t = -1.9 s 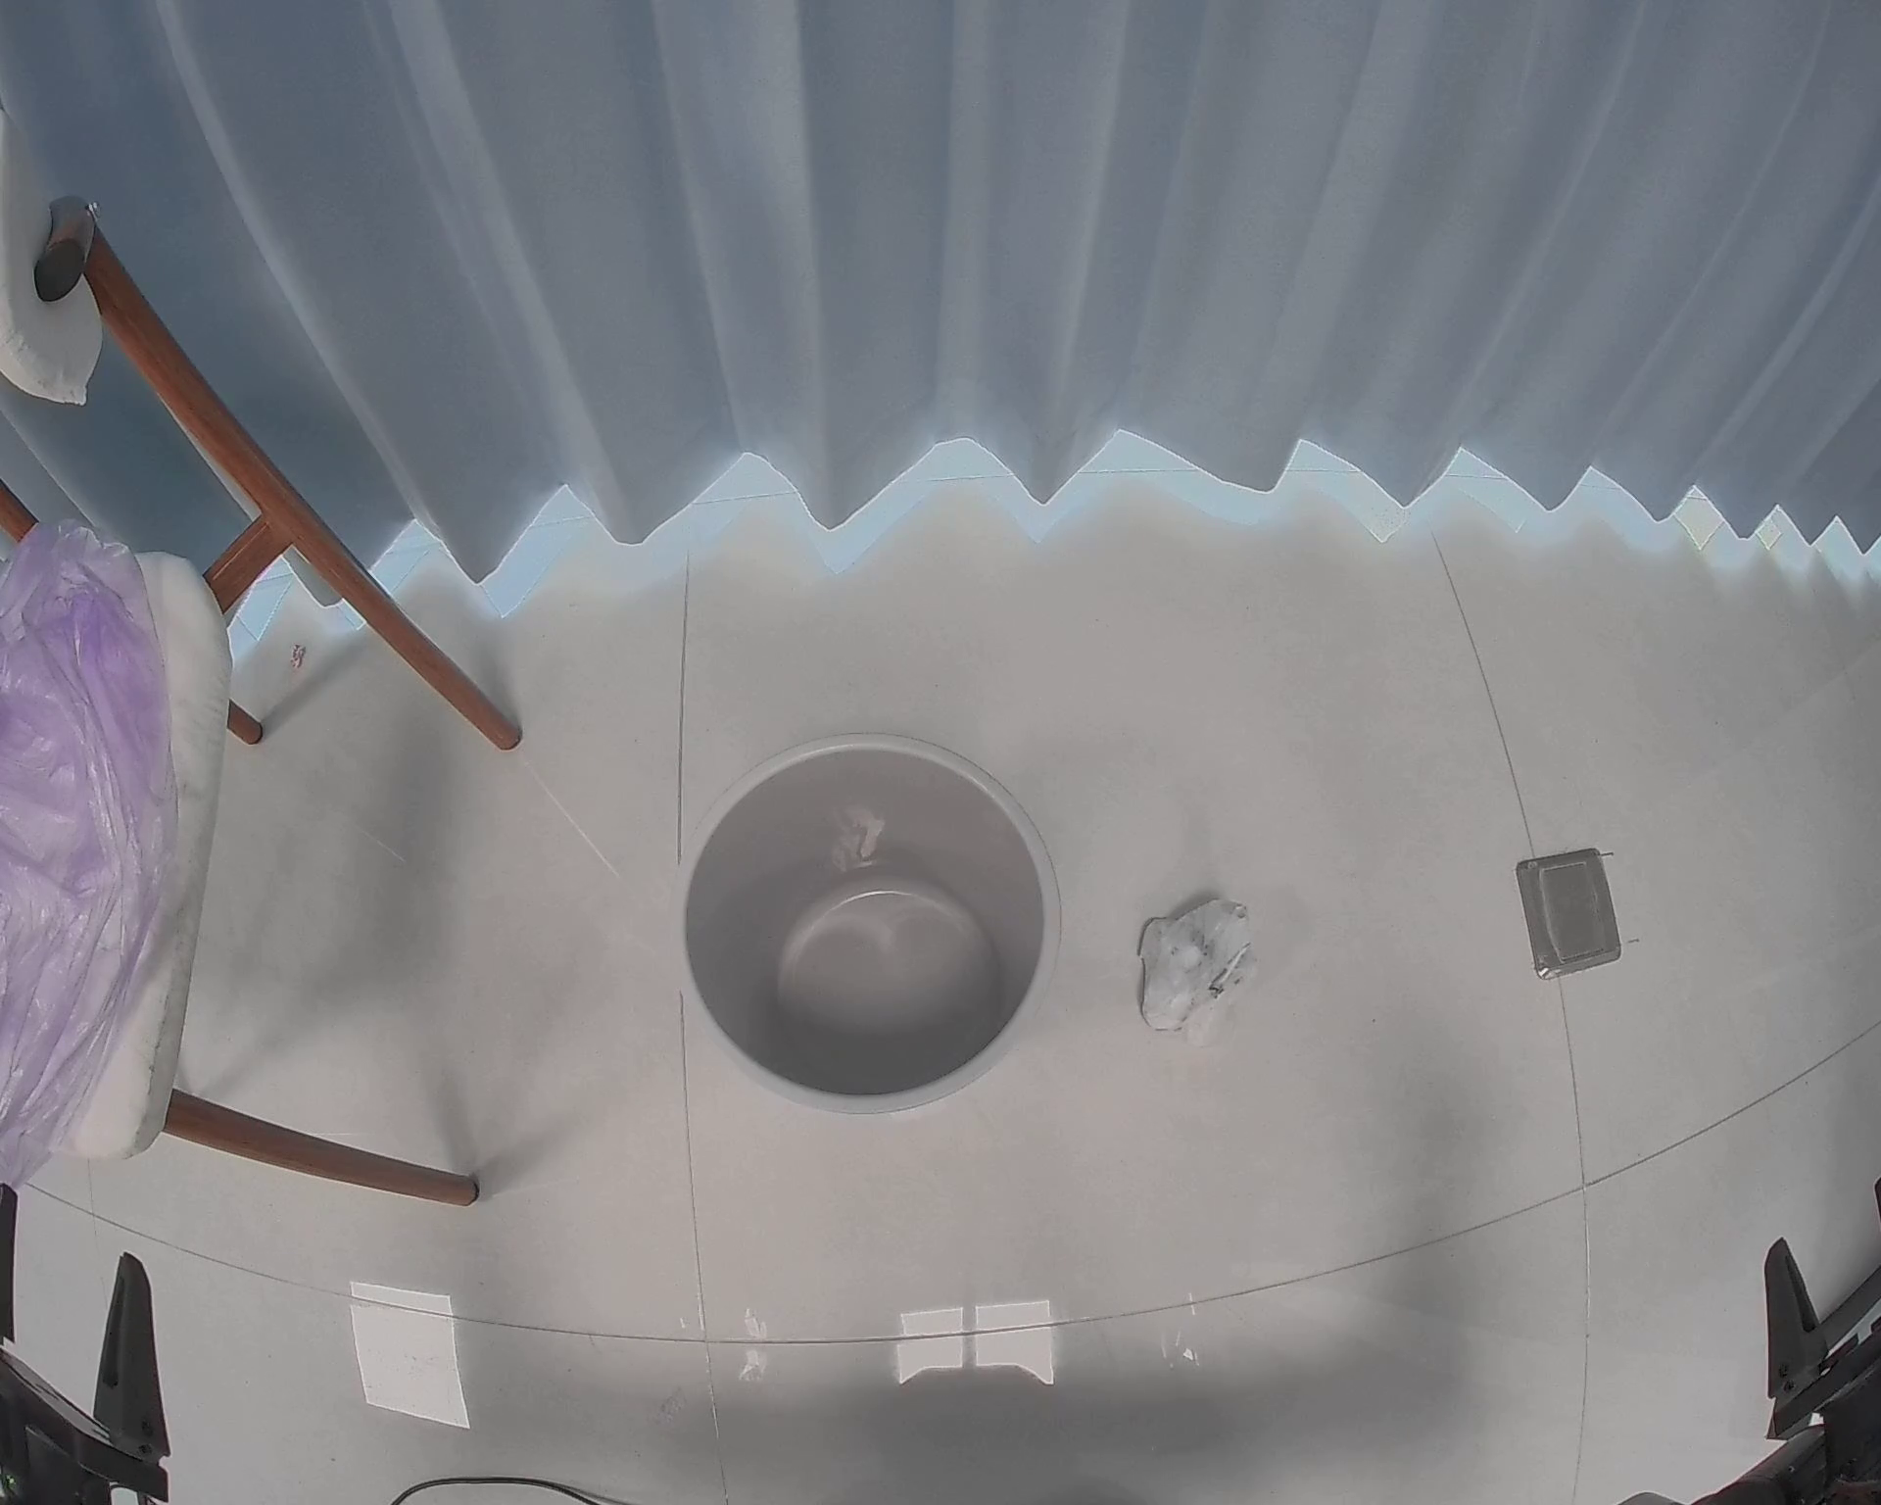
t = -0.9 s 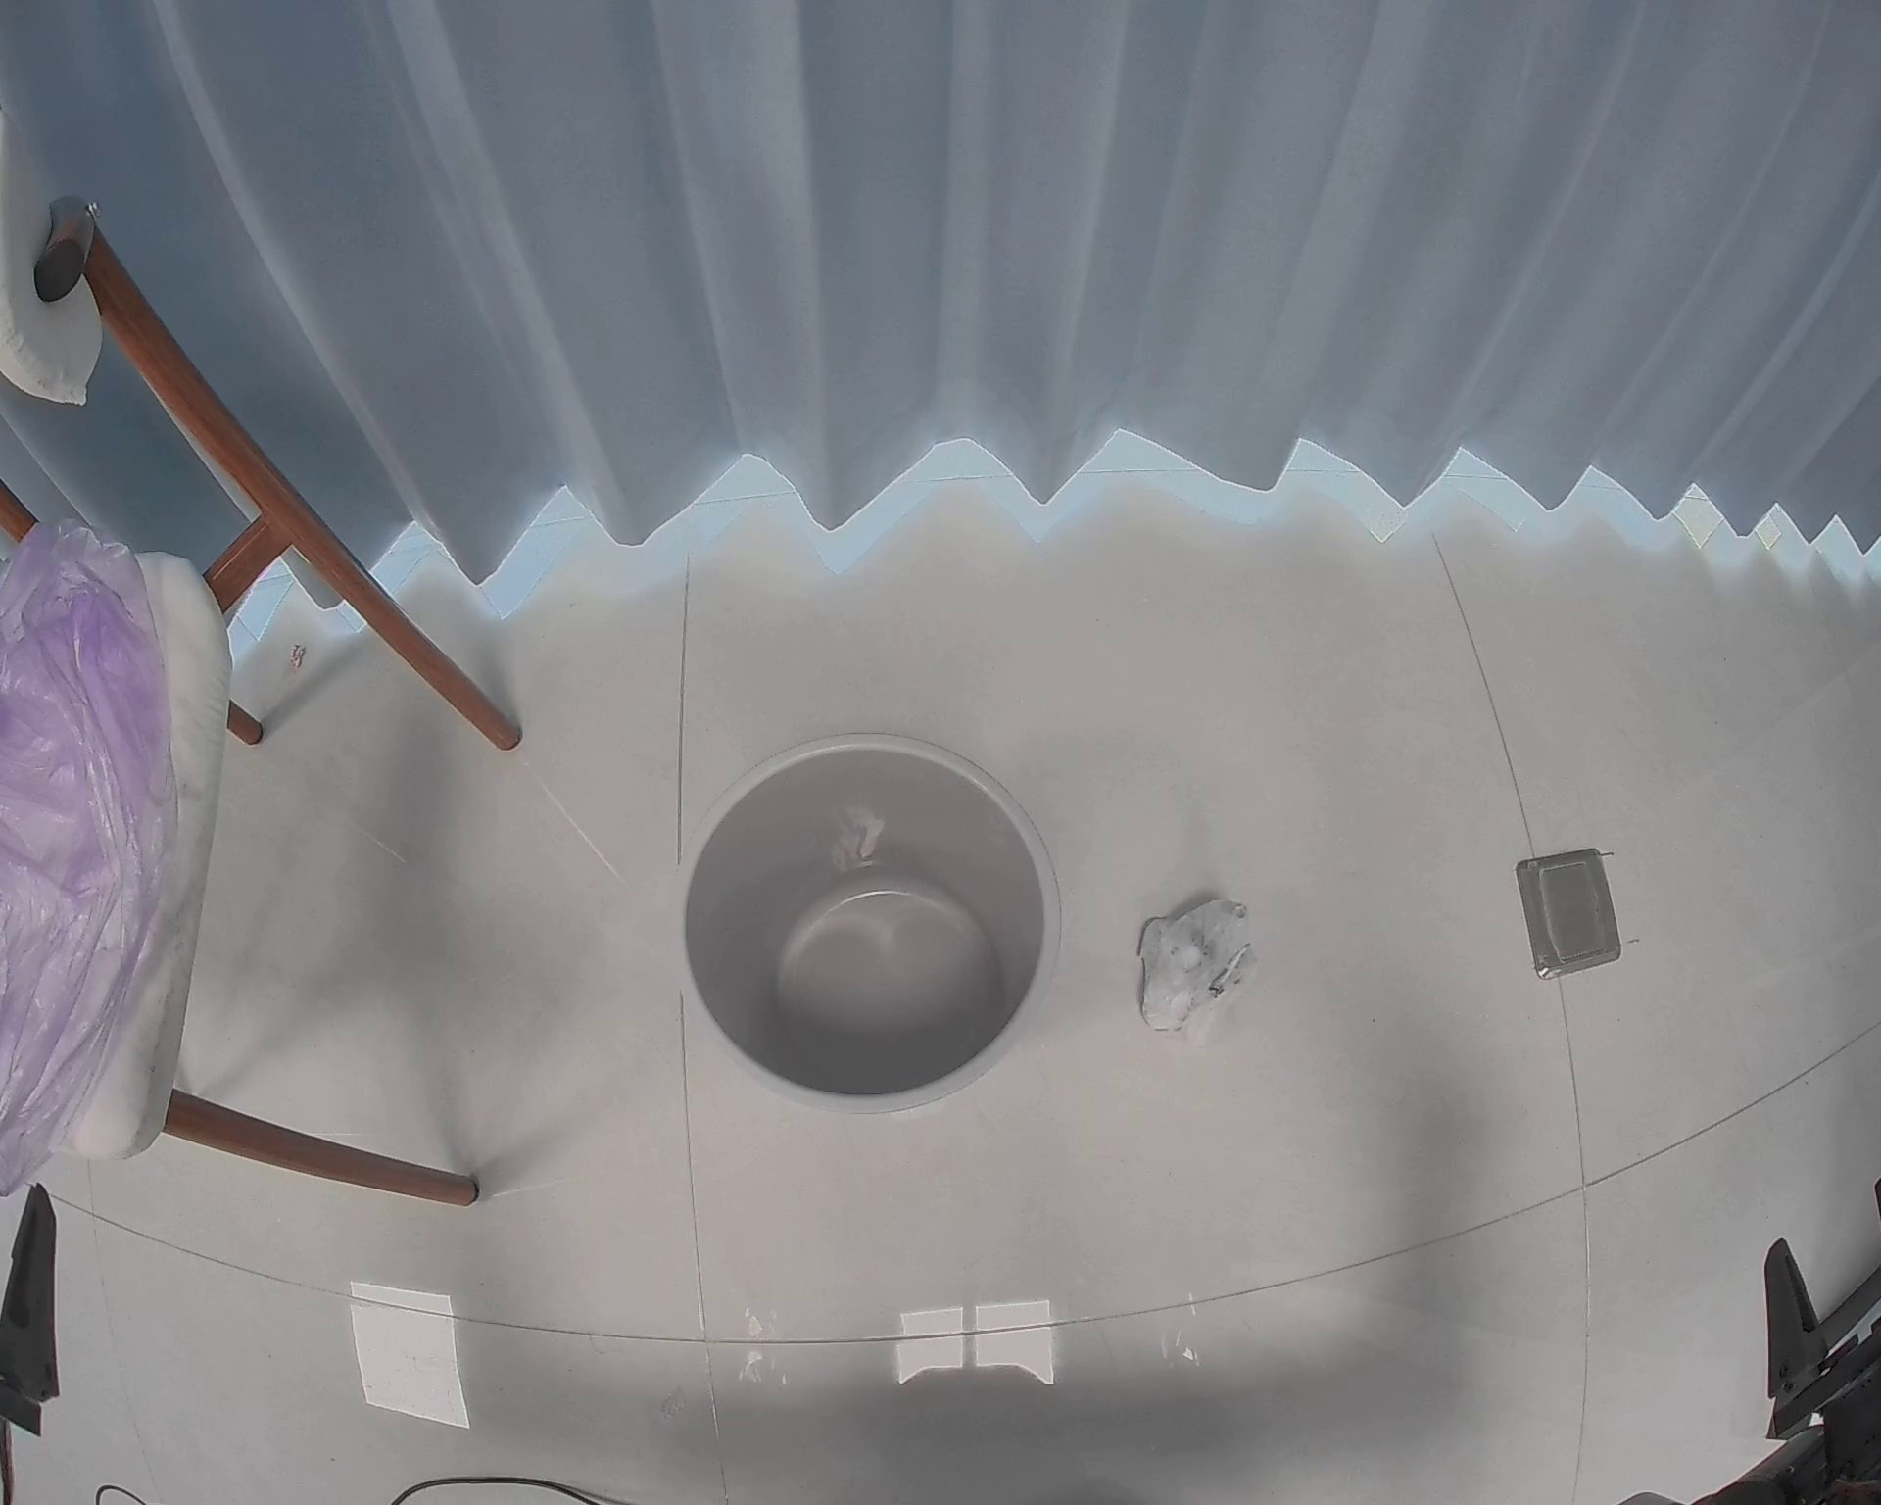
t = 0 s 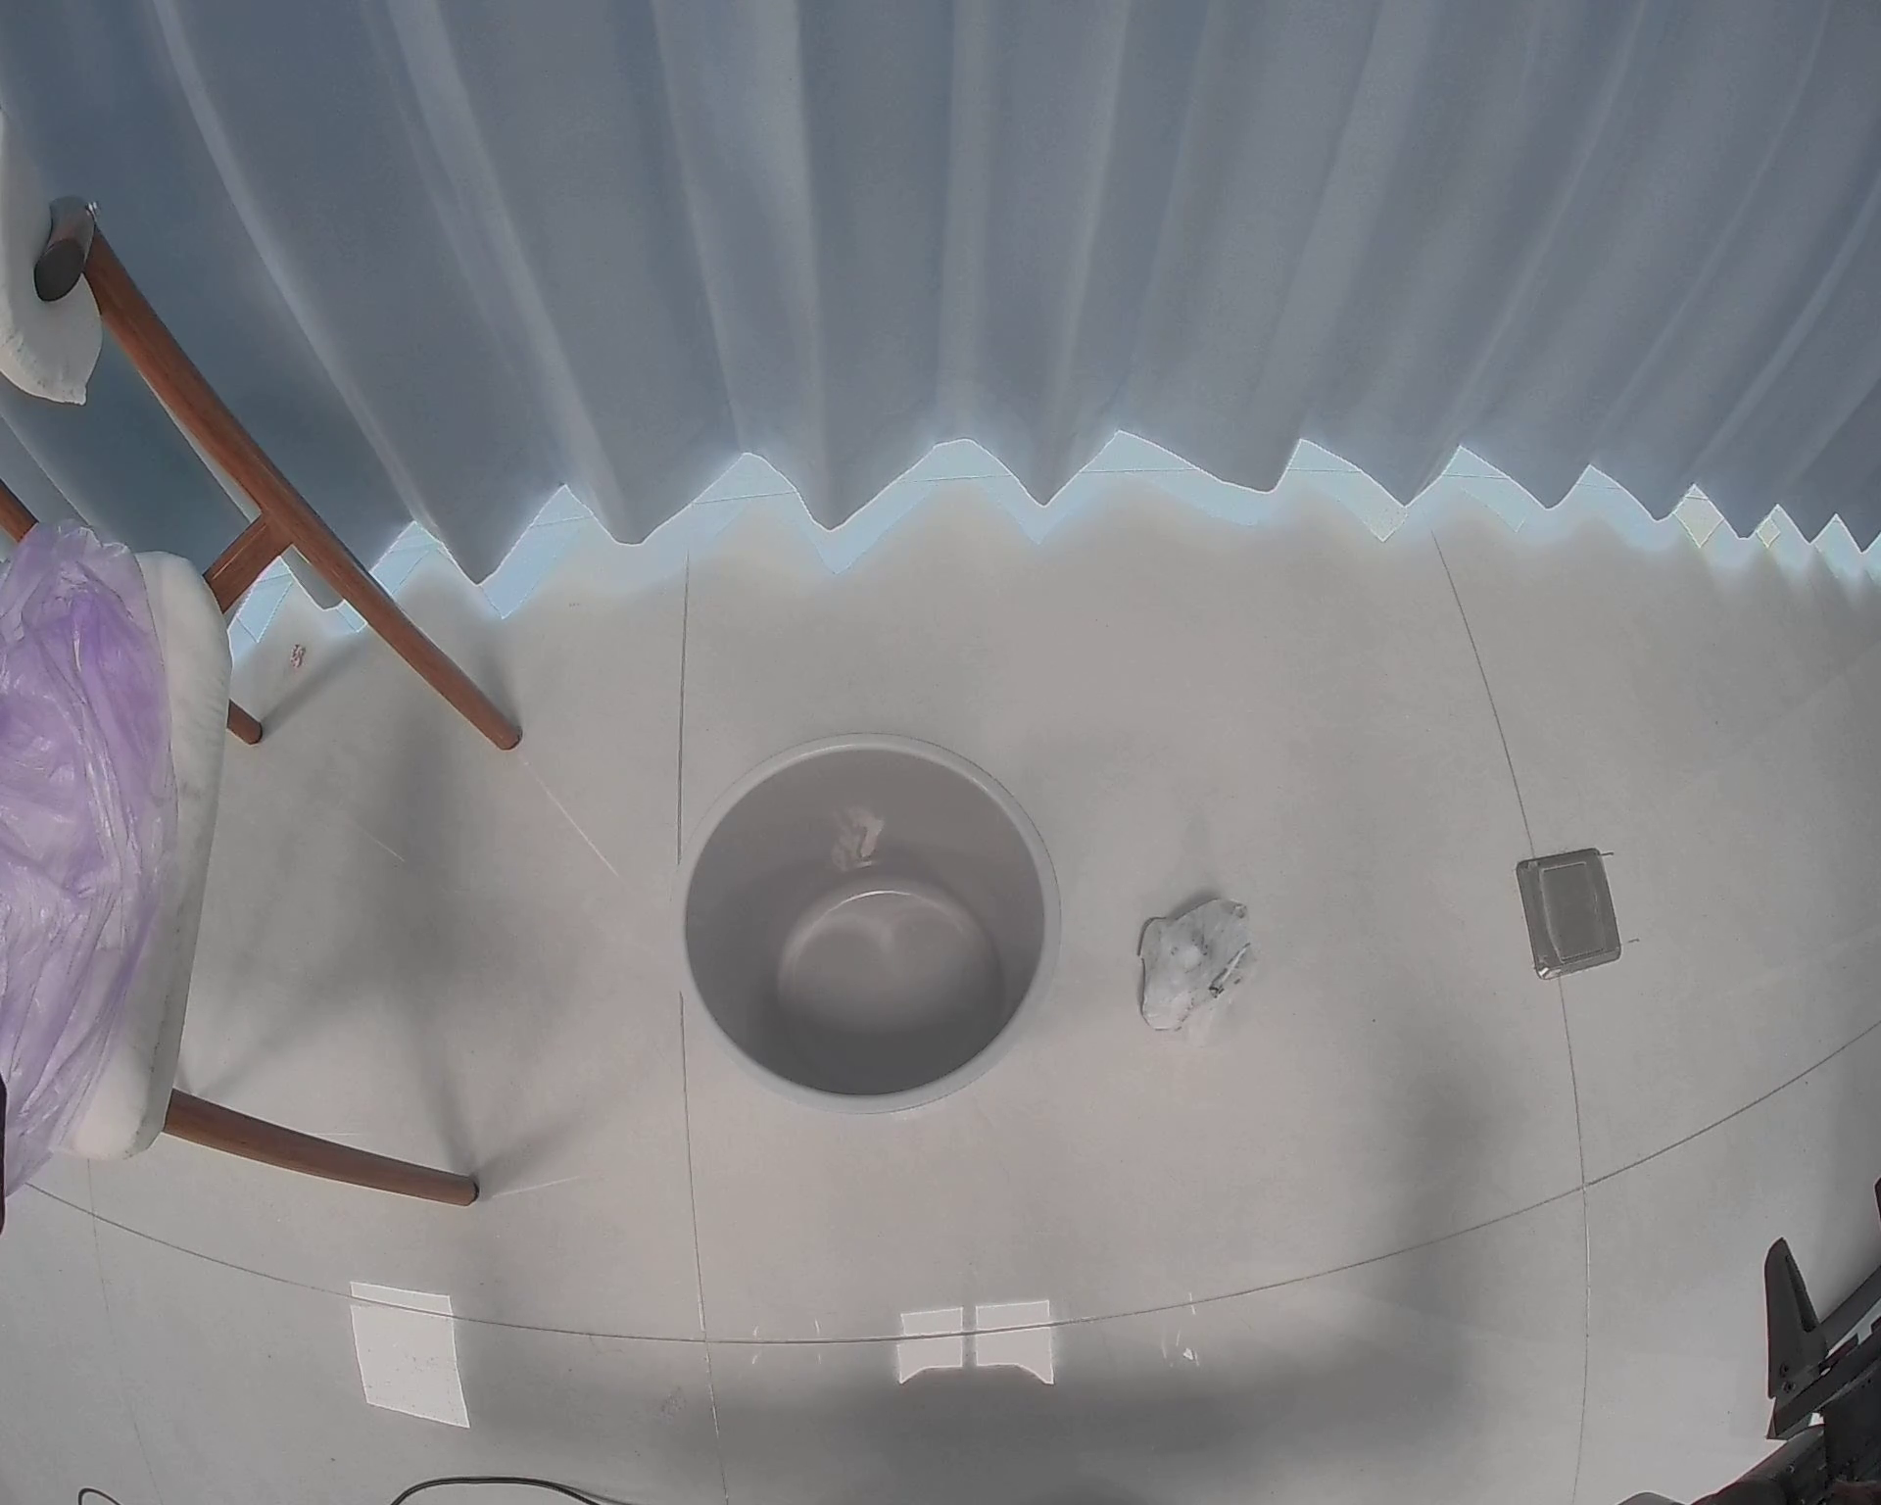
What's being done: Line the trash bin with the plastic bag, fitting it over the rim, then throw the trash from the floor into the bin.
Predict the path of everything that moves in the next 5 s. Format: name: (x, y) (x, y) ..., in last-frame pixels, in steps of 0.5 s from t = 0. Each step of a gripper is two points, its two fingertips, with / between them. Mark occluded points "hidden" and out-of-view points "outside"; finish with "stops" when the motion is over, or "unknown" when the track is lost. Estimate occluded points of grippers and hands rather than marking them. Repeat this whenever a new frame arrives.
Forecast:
purple plastic bag: (53, 823) (53, 823) (53, 823) (53, 823) (53, 823) (53, 823) (62, 832) (148, 861) (253, 894) (456, 897) (698, 938)
robot's left gripper: outside outside/(55, 997) (86, 895)/(213, 1051) (51, 838)/(179, 970) (43, 806)/(169, 924) (61, 817)/(166, 900) (115, 877)/(122, 881) (258, 836)/(264, 837) (308, 799)/(309, 797) (419, 740)/(415, 739) (560, 704)/(559, 704)

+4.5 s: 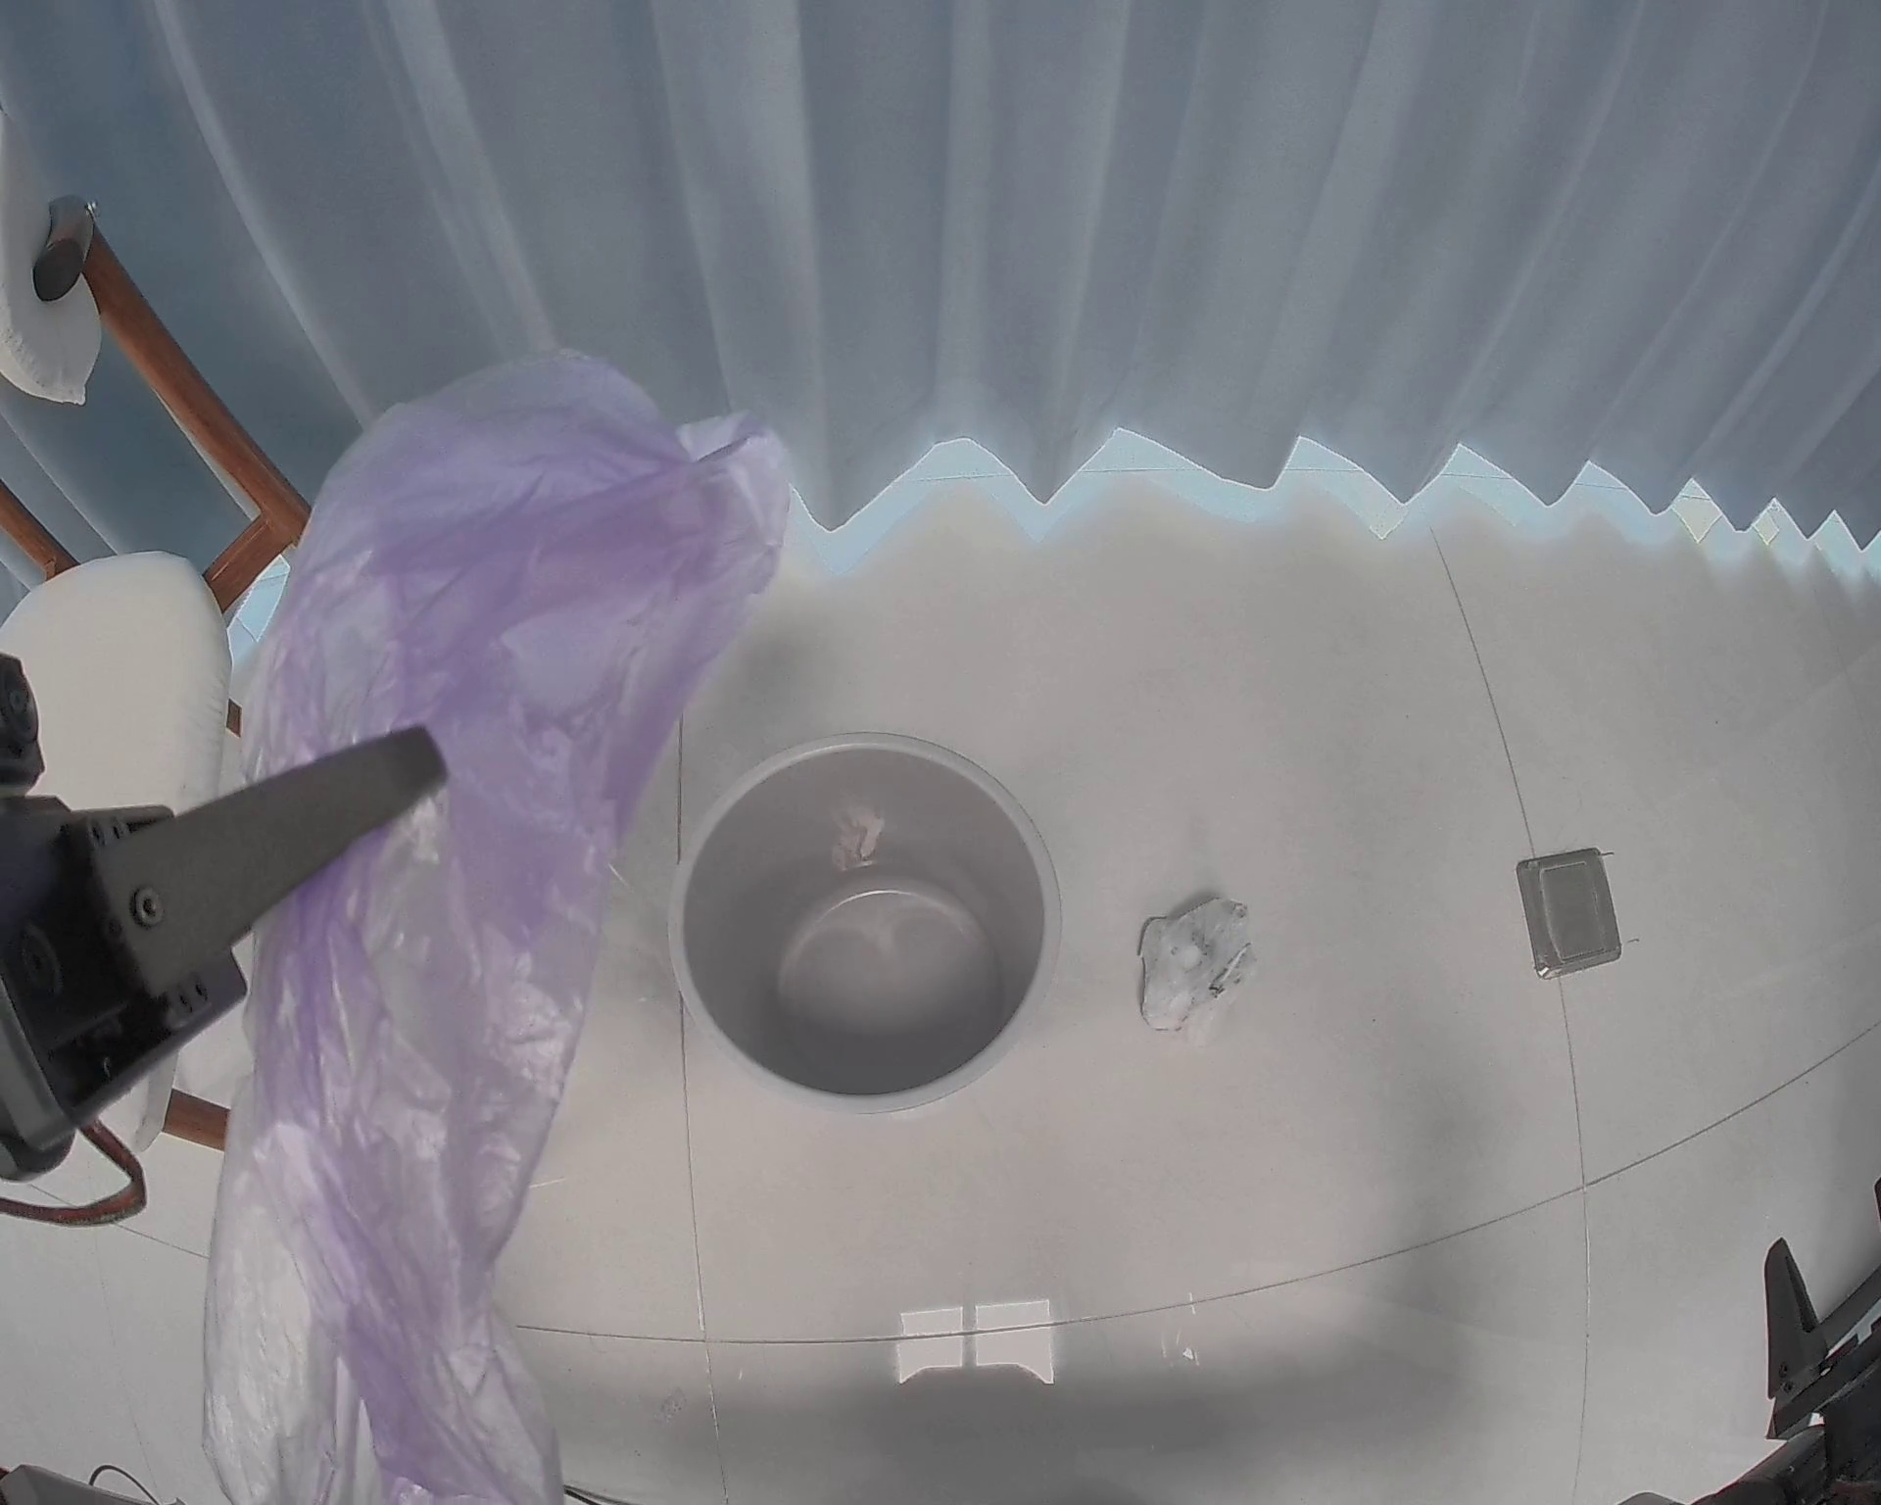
purple plastic bag: (456, 897) (698, 938) (737, 977) (648, 997) (663, 1015) (709, 1035) (755, 1054) (767, 1054) stops
gray round trash bin: (867, 923) (867, 923) (867, 923) (869, 977) (871, 1002) (872, 1017) (873, 1032) stops
robot's left gripper: (419, 740)/(415, 739) (560, 704)/(559, 704) (504, 662)/(503, 661) (464, 726)/(463, 726) (573, 799)/(573, 800) (638, 872)/(640, 873) (650, 825)/(653, 825) (661, 842)/(664, 842) stops
robot's right gripper: (1780, 1249)/(1879, 1191) (1780, 1249)/(1879, 1191) (1780, 1249)/(1879, 1191) (1780, 1249)/(1879, 1191) (1780, 1249)/(1879, 1191) (1780, 1249)/(1879, 1191) (1780, 1249)/(1879, 1191) (1780, 1249)/(1879, 1191) (1780, 1249)/(1879, 1191) outside (1877, 1017)/(1811, 1031)

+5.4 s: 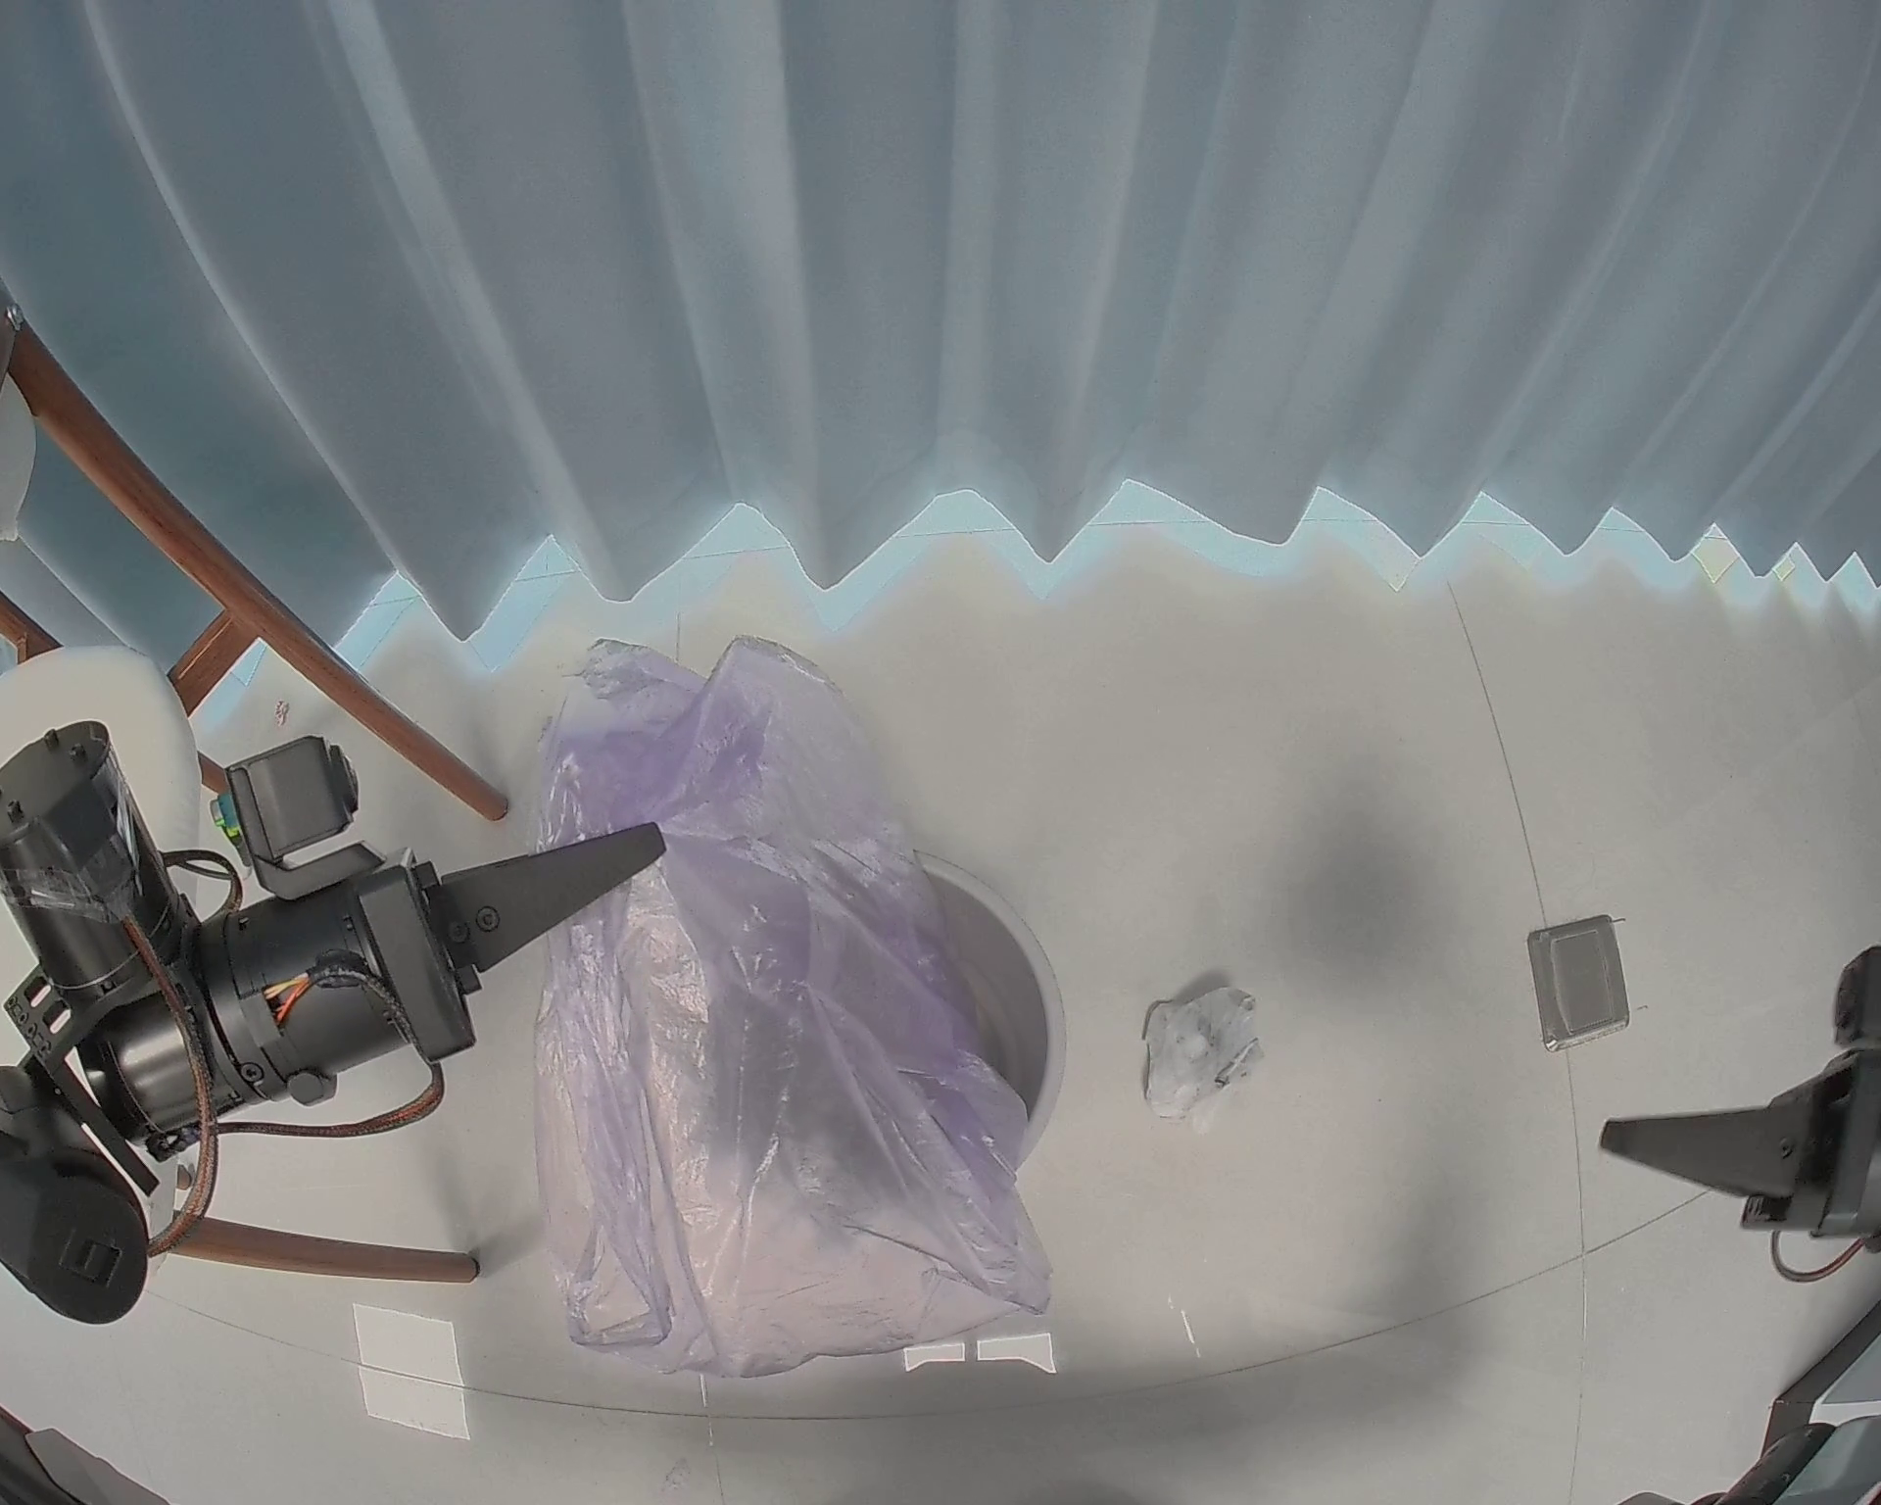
purple plastic bag: (767, 1044) (755, 1041) (753, 1041) (755, 1044) (758, 979) (741, 885) (754, 958) (767, 1032) (785, 1035) (798, 1040) (800, 1057)
robot's left gripper: (647, 839)/(650, 839) (639, 825)/(642, 826) (639, 826)/(642, 827) (649, 835)/(652, 836) (670, 856)/(673, 857) (682, 909)/(686, 910) (691, 934)/(695, 935) (710, 984)/(714, 985) (770, 1101)/(775, 1103) (810, 1132)/(816, 1134) (836, 1197)/(842, 1201)
robot's right gripper: (1615, 1153)/(1604, 1158) (1359, 1444)/(1360, 1440) (1134, 1398)/(1138, 1393) (977, 1275)/(982, 1272) (871, 1149)/(877, 1148) (793, 979)/(800, 979) (787, 1170)/(794, 1171) (1049, 1132)/(1057, 1134) (1070, 888)/(1076, 891) (1148, 872)/(1153, 875) (889, 915)/(896, 916)

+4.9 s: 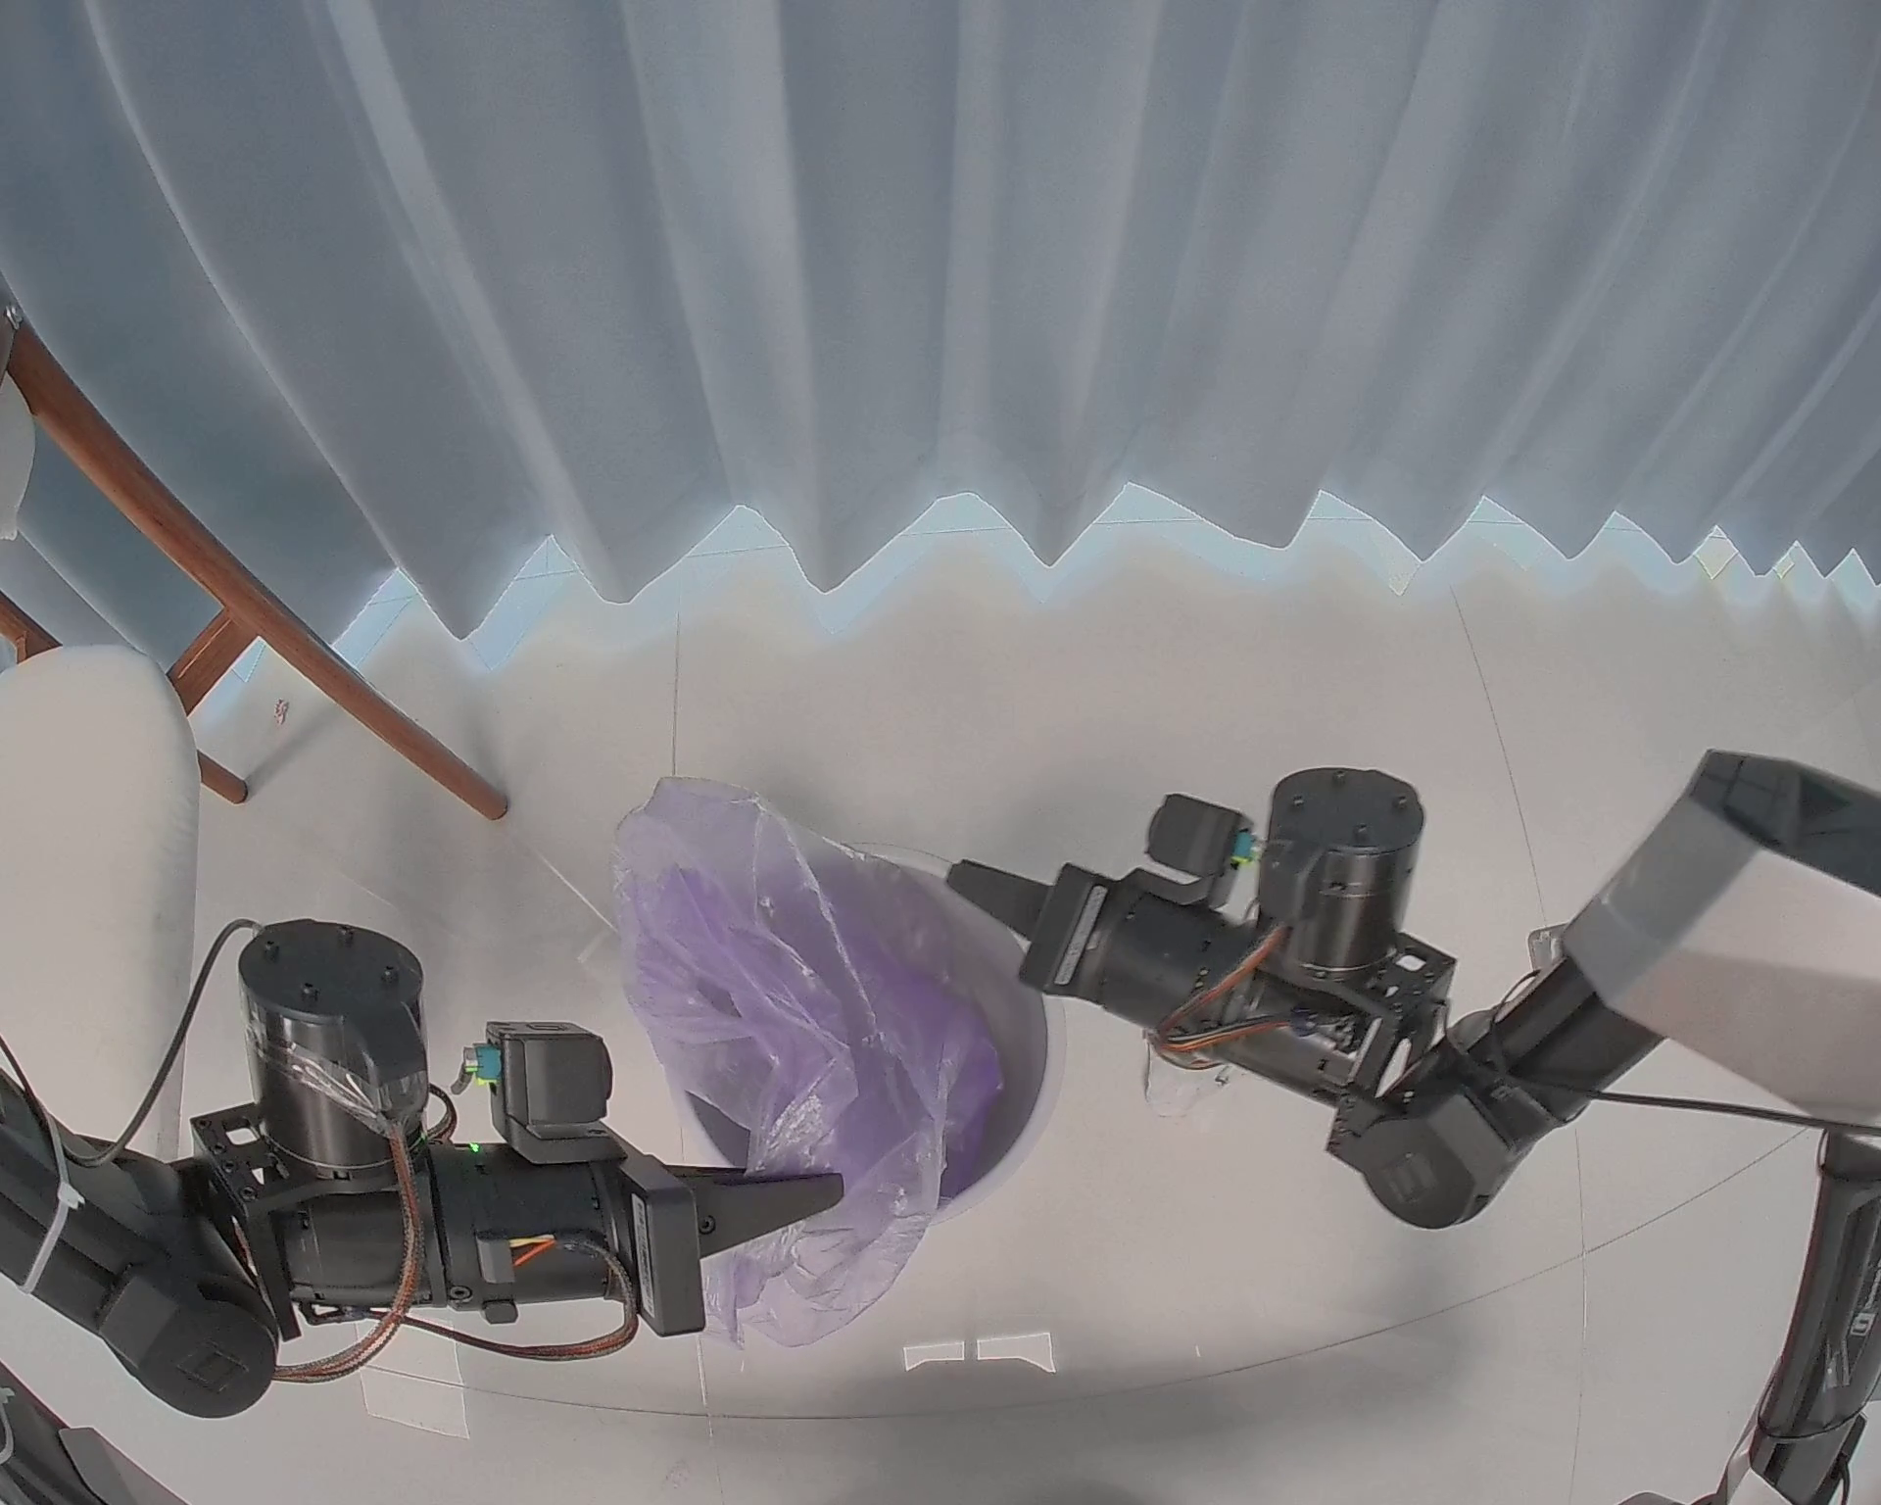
purple plastic bag: (805, 1049) (779, 1088) (766, 1104) (766, 1098) (751, 1032) (761, 1024) (780, 1026) (789, 1030) (791, 1038) (805, 1041) (829, 1026)
robot's left gripper: (831, 1186)/(837, 1189) (840, 1208)/(846, 1211) (810, 1163)/(816, 1166) (776, 1037)/(781, 1038) (752, 992)/(757, 993) (763, 1064)/(769, 1065) (783, 1079)/(789, 1080) (822, 1139)/(829, 1141) (819, 1138)/(827, 1141) (910, 1100)/(918, 1097) (908, 914)/(911, 905)
robot's right gripper: (950, 885)/(956, 887) (795, 1136)/(802, 1136) (936, 1035)/(942, 1035) (1000, 1207)/(1006, 1207) (847, 1122)/(854, 1122) (833, 1105)/(840, 1106) (840, 1132)/(848, 1134) (1016, 1248)/(1024, 1248) (1260, 1255)/(1266, 1254) (1151, 1221)/(1156, 1221) (976, 1353)/(1057, 1347)

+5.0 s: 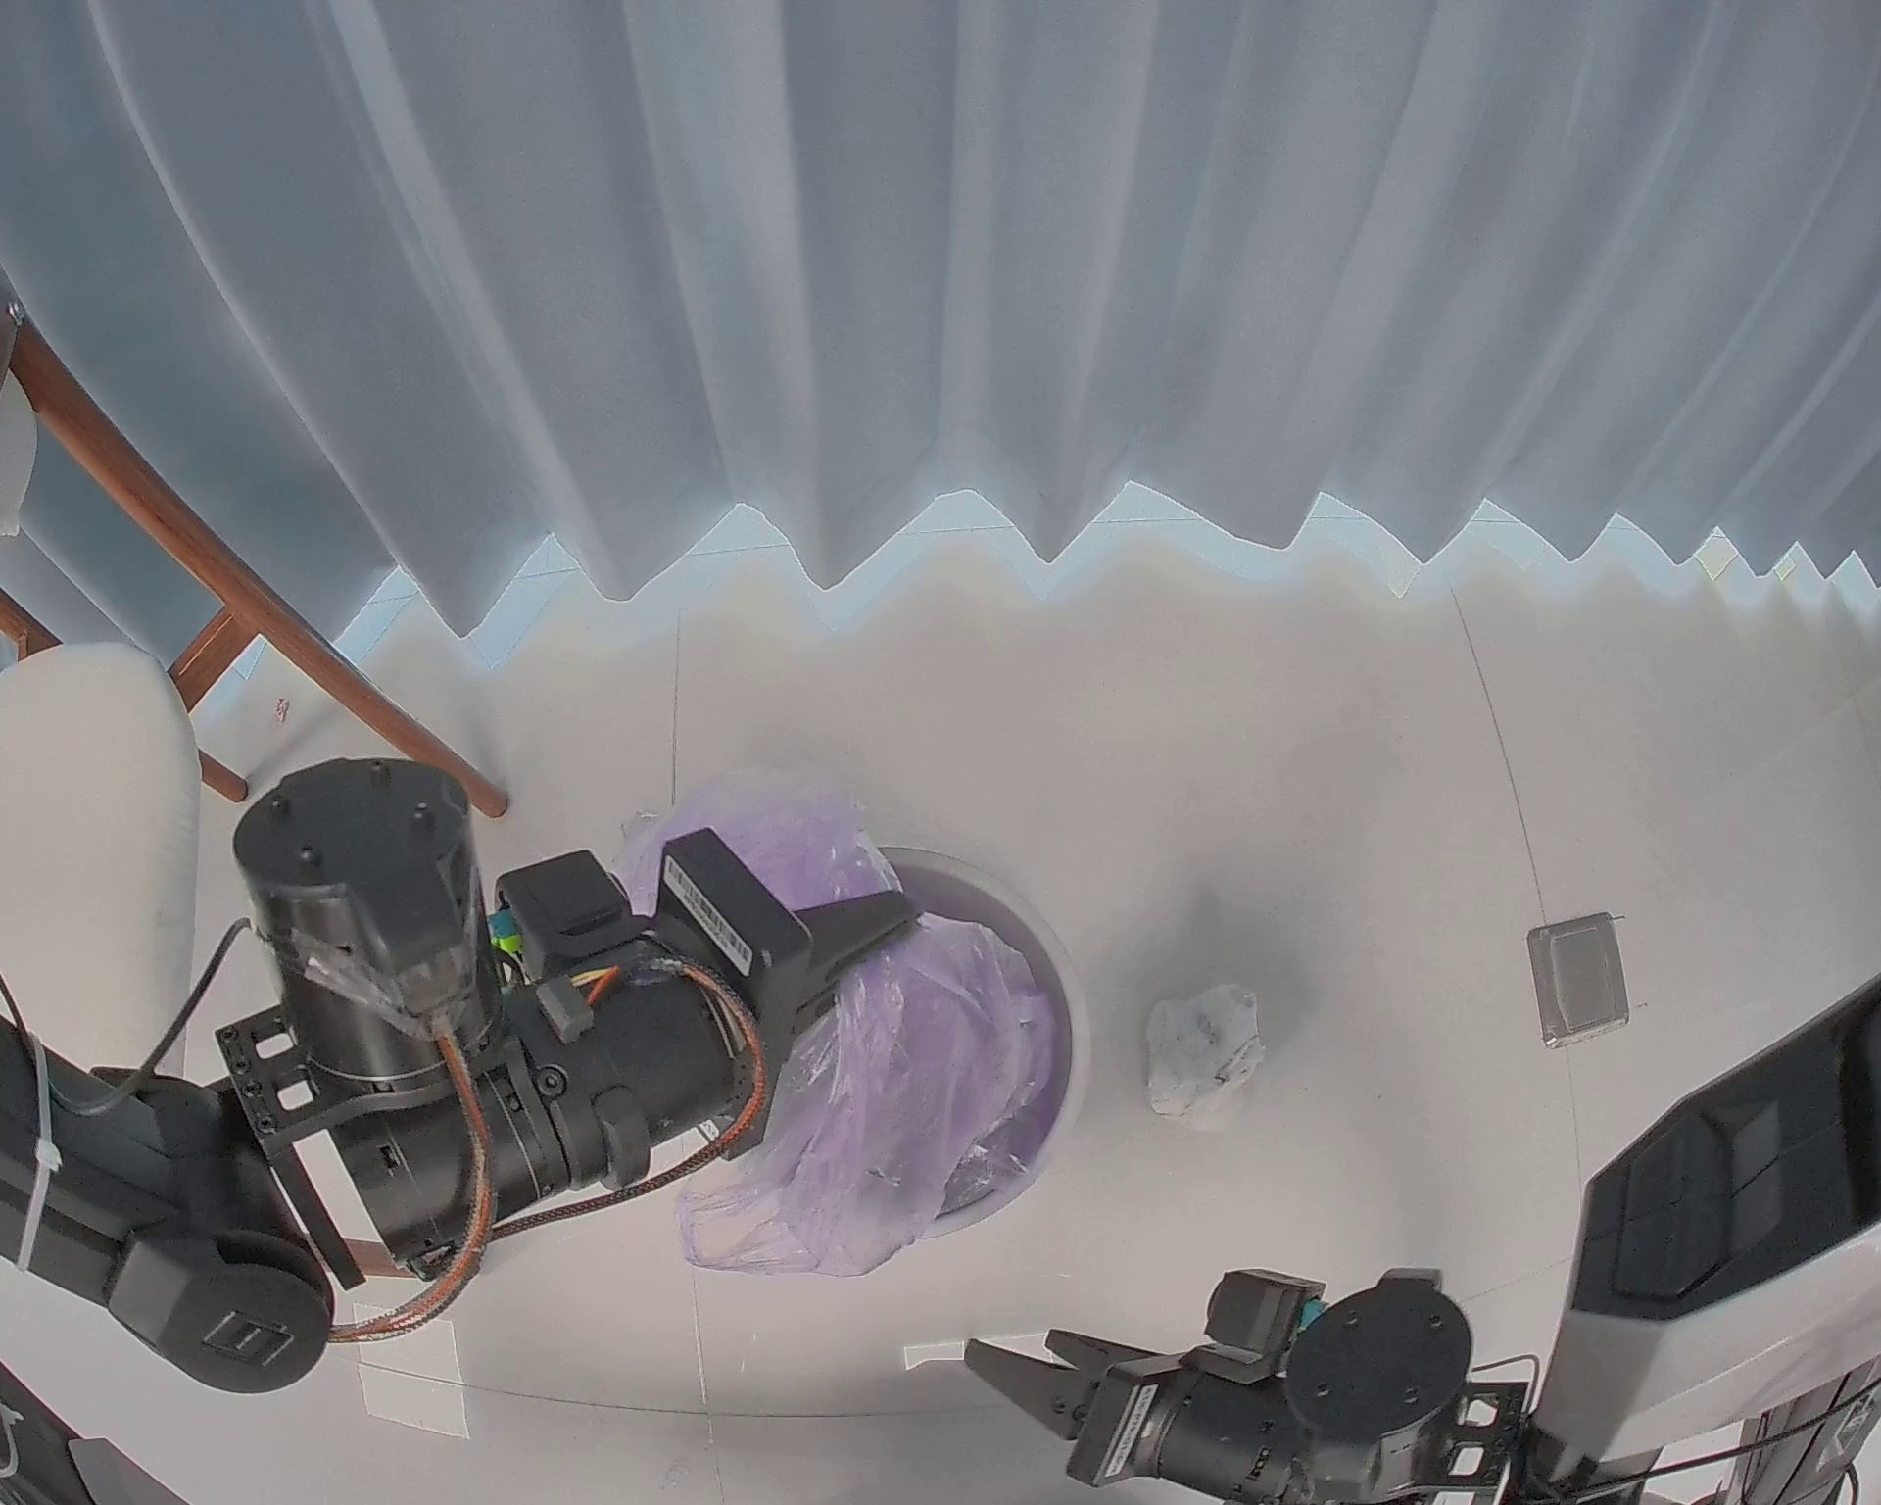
purple plastic bag: (829, 1026) (826, 1045) (835, 1052) (838, 1052) (836, 1053) (835, 1059) (847, 1072) (856, 1072) (894, 1073) (955, 1029) (976, 1076)
robot's left gripper: (908, 914)/(911, 905) (910, 965)/(913, 957) (957, 986)/(961, 977) (964, 1001)/(967, 994) (972, 1011)/(975, 1004) (963, 1020)/(966, 1012) (940, 1063)/(961, 1032) (768, 1172)/(896, 1094) (506, 1042)/(618, 960) (524, 1037)/(624, 941) (600, 1064)/(674, 948)
robot's right gripper: (976, 1353)/(1057, 1347) (866, 1417)/(1019, 1361) (821, 1383)/(983, 1304) (822, 1242)/(986, 1185) (867, 1209)/(935, 1188) (939, 1260)/(948, 1256) (938, 1297)/(947, 1293) (957, 1306)/(966, 1302) (1002, 1289)/(1010, 1286) (1042, 1262)/(1049, 1259) (1036, 1355)/(1043, 1350)

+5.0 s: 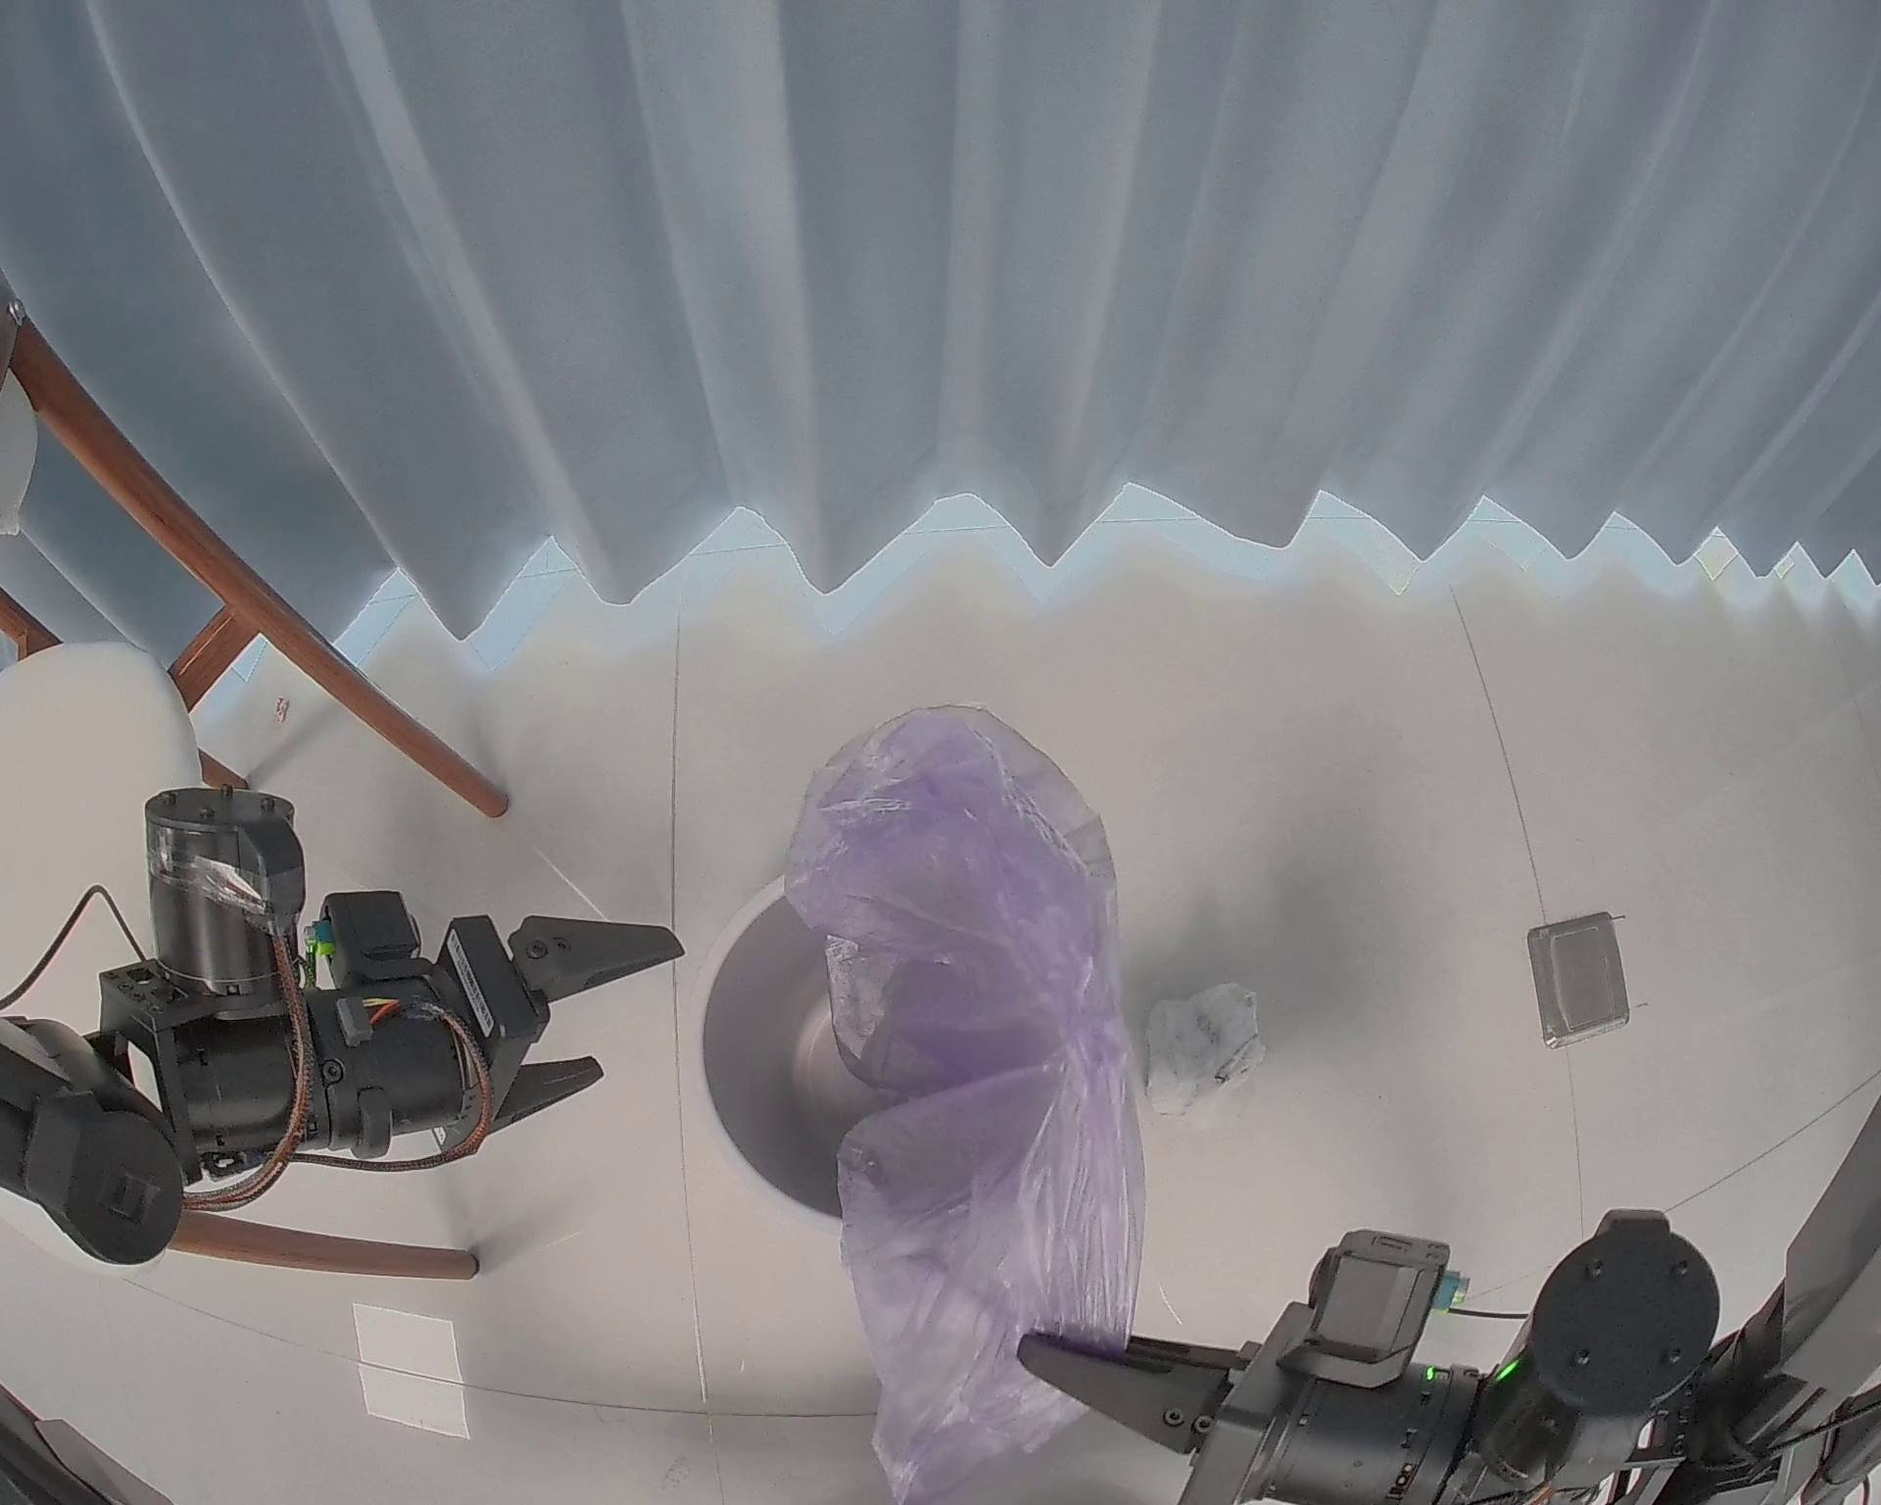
purple plastic bag: (976, 1076) (958, 1099) (935, 1111) (908, 1117) (908, 1120) (902, 1107) (896, 1094) (917, 1055) (942, 1046) (947, 1039) (952, 1020)
robot's left gripper: (600, 1064)/(674, 948) (666, 1083)/(723, 939) (683, 1066)/(730, 912) (743, 1108)/(806, 967) (744, 1084)/(792, 980) (770, 1057)/(773, 1051) (695, 1042)/(698, 1038) (659, 1048)/(663, 1043) (650, 1049)/(654, 1045) (658, 1060)/(662, 1056) (659, 1065)/(662, 1060)
robot's right gripper: (1036, 1355)/(1043, 1350) (1021, 1436)/(1029, 1430) outside/(1010, 1500) outside outside (998, 1500)/(1005, 1494) (1022, 1366)/(1027, 1361) (1112, 1246)/(1118, 1243) (1167, 1214)/(1171, 1211) (1121, 1199)/(1193, 1166) (1122, 1148)/(1156, 1139)

